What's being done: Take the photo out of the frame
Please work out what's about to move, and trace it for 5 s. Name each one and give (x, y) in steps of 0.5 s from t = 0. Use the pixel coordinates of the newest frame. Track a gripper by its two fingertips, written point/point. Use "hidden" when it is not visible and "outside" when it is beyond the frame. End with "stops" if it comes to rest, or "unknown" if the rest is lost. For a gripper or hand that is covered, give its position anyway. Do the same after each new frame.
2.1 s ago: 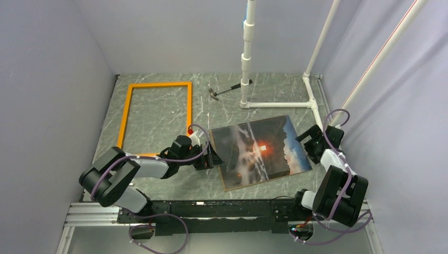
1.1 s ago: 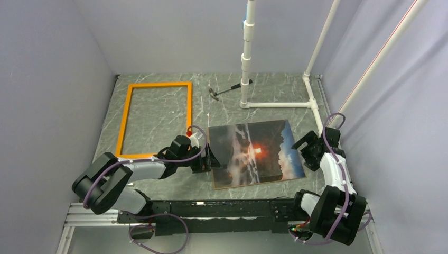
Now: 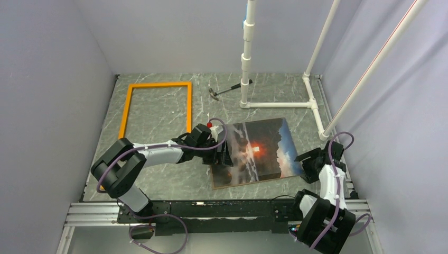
robot's left gripper: (220, 164)/(233, 165) (222, 163)/(234, 163) (223, 162)/(235, 163) (223, 162)/(236, 163) (224, 162)/(236, 163) (224, 161)/(236, 163) (226, 162)/(237, 163) stops
robot's right gripper: (296, 161)/(301, 175) (293, 158)/(298, 172) (296, 162)/(302, 177) (294, 157)/(299, 171) (300, 160)/(305, 175) (299, 156)/(304, 169) (294, 156)/(298, 166) (288, 156)/(291, 165) (286, 154)/(288, 162) (286, 155)/(288, 161) (286, 161)/(287, 163)

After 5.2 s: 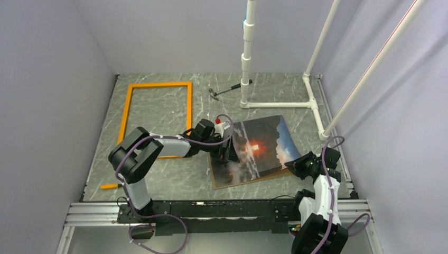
sunset landscape photo: (252, 149) (252, 149) (255, 152) (260, 155) (266, 159) (282, 160) (306, 135) (270, 96) (251, 118) (245, 119) (242, 121)
robot's left gripper: (228, 161)/(239, 162) (228, 161)/(239, 162) (228, 162)/(239, 163) (221, 159)/(234, 161) (221, 153)/(233, 156) (214, 146)/(226, 148) (211, 143)/(223, 146) (197, 135)/(210, 135) (188, 119)/(201, 115) (190, 114)/(202, 111) (187, 112)/(200, 109)
robot's right gripper: (286, 163)/(286, 165) (285, 166)/(285, 166) (289, 168)/(289, 169) (292, 166)/(292, 166) (301, 167)/(301, 167) (317, 151)/(318, 151) (330, 106)/(330, 107) (275, 71)/(276, 71) (278, 110)/(278, 110) (266, 103)/(266, 103) (252, 77)/(253, 77)

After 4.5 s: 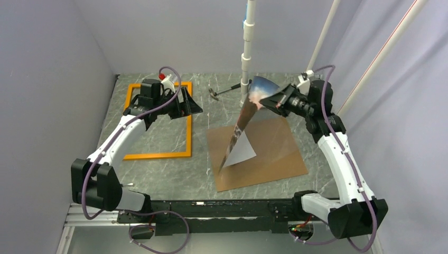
sunset landscape photo: (244, 119) (242, 122) (241, 129) (248, 153) (250, 153) (251, 154) (253, 157) stops
robot's left gripper: (190, 114)/(202, 110) (187, 113)/(200, 109) (196, 108)/(208, 108) (216, 110)/(228, 111) (225, 112)/(236, 114) (237, 116)/(246, 119) (245, 120)/(253, 123) (249, 122)/(258, 125) (228, 107)/(241, 109) (202, 147)/(217, 147) (203, 163)/(218, 163)
robot's right gripper: (260, 101)/(260, 101) (255, 76)/(255, 76) (279, 140)/(279, 140) (287, 162)/(287, 162) (285, 161)/(293, 173) (283, 169)/(294, 186) (274, 162)/(283, 179) (274, 162)/(282, 179) (285, 158)/(297, 175) (290, 120)/(307, 130) (281, 128)/(299, 134)

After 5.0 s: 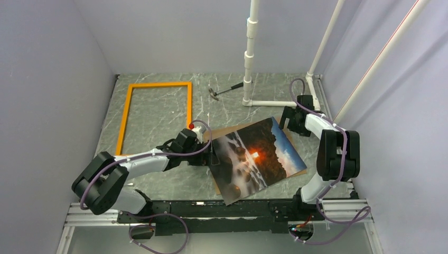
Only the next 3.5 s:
robot's left gripper: (204, 162)/(219, 162) (208, 156)/(224, 155) (204, 152)/(220, 152) (200, 155)/(216, 155) (206, 170)/(221, 170) (204, 173)/(219, 173) (186, 146)/(204, 148) (148, 112)/(170, 118)
robot's right gripper: (281, 128)/(299, 134) (281, 132)/(299, 138) (279, 135)/(296, 143) (285, 140)/(303, 149) (285, 147)/(301, 158) (282, 147)/(297, 160) (288, 127)/(307, 138) (308, 106)/(331, 113)

